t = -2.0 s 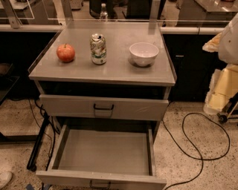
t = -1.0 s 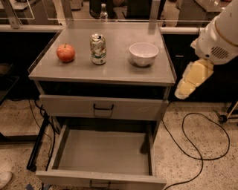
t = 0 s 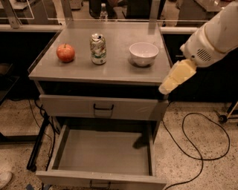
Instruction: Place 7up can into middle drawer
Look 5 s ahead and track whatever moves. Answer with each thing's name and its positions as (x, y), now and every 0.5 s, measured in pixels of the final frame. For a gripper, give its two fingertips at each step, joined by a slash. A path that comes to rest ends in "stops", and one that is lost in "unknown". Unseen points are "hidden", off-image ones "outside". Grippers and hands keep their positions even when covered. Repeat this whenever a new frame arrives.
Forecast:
robot gripper: (161, 91)/(181, 49) (147, 84)/(170, 48) (142, 82)/(167, 47) (130, 72)/(157, 41) (123, 66)/(151, 37) (119, 66)/(147, 38) (107, 66)/(133, 39) (103, 66)/(128, 40) (101, 65)/(125, 39) (97, 64)/(120, 39) (93, 62)/(114, 39)

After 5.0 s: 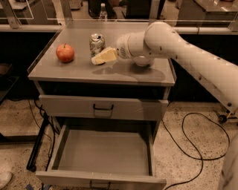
7up can: (98, 49) (98, 49) (98, 49) (98, 49) (99, 48) (98, 47) (97, 47) (102, 53) (107, 59) (109, 63) (109, 62)
robot gripper: (93, 62)/(114, 39) (89, 59)/(108, 37) (87, 58)/(104, 36) (86, 56)/(101, 38) (89, 52)/(98, 42) (89, 51)/(97, 41) (89, 50)/(97, 40) (92, 56)/(101, 45) (96, 63)/(106, 50) (98, 67)/(108, 54) (97, 66)/(108, 53)

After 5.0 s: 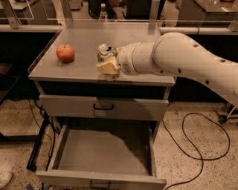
7up can: (109, 62) (113, 76) (116, 99) (116, 109) (116, 119) (115, 127) (114, 130) (112, 139) (112, 144) (112, 148) (113, 150)
robot gripper: (97, 66)/(108, 53) (100, 81)/(111, 68) (103, 102)/(114, 91) (104, 112)/(115, 101) (104, 121)/(115, 111) (104, 129)/(115, 120) (103, 131)/(114, 122) (101, 141)/(113, 132) (102, 145)/(115, 137) (102, 148)/(116, 142) (104, 149)/(118, 144)

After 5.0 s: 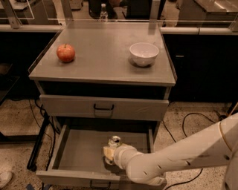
7up can: (113, 150) (115, 150) (116, 150) (116, 151) (117, 149) (119, 148) (121, 145) (121, 144) (120, 145) (120, 146) (120, 147)
robot gripper: (104, 149)/(118, 144) (107, 147)/(121, 144) (109, 147)/(122, 144) (108, 147)/(123, 145) (110, 145)/(125, 145) (112, 143)/(127, 144) (113, 141)/(128, 142) (114, 140)/(129, 141) (113, 141)/(128, 142) (112, 142)/(128, 144) (112, 144)/(128, 145)

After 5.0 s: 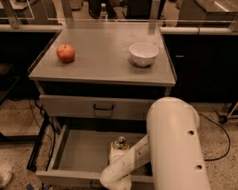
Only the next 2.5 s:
robot gripper: (112, 144)/(128, 145) (112, 145)/(127, 147) (112, 146)/(127, 148) (108, 146)/(130, 149) (105, 146)/(134, 150) (103, 147)/(136, 151)

